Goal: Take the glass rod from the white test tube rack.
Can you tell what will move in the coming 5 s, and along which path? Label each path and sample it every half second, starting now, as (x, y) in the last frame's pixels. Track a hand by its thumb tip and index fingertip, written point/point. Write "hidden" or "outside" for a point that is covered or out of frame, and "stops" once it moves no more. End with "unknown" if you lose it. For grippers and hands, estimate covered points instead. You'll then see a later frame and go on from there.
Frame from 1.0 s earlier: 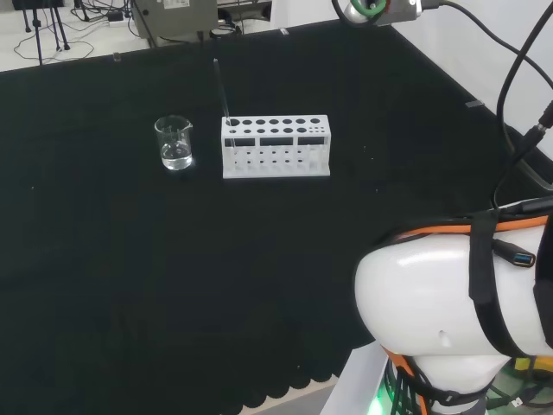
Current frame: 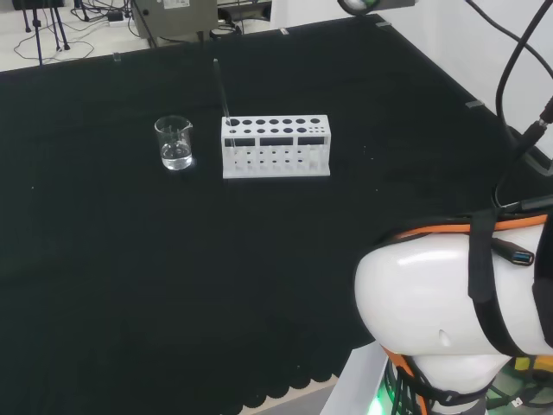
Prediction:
white robot hand: outside outside outside outside outside outside outside outside (191, 29)/(195, 11) (196, 42)/(201, 25) (200, 53)/(206, 39)

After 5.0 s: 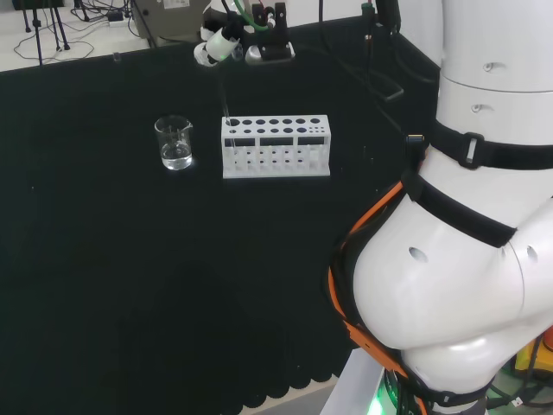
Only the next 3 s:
clear glass rod: (226, 112) (226, 112) (226, 112) (226, 112) (227, 109) (229, 102) (230, 81)
white robot hand: (200, 53)/(206, 39) (204, 67)/(209, 54) (207, 76)/(211, 64) (219, 76)/(214, 78) (223, 71)/(216, 77) (227, 69)/(221, 74) (229, 49)/(223, 54)

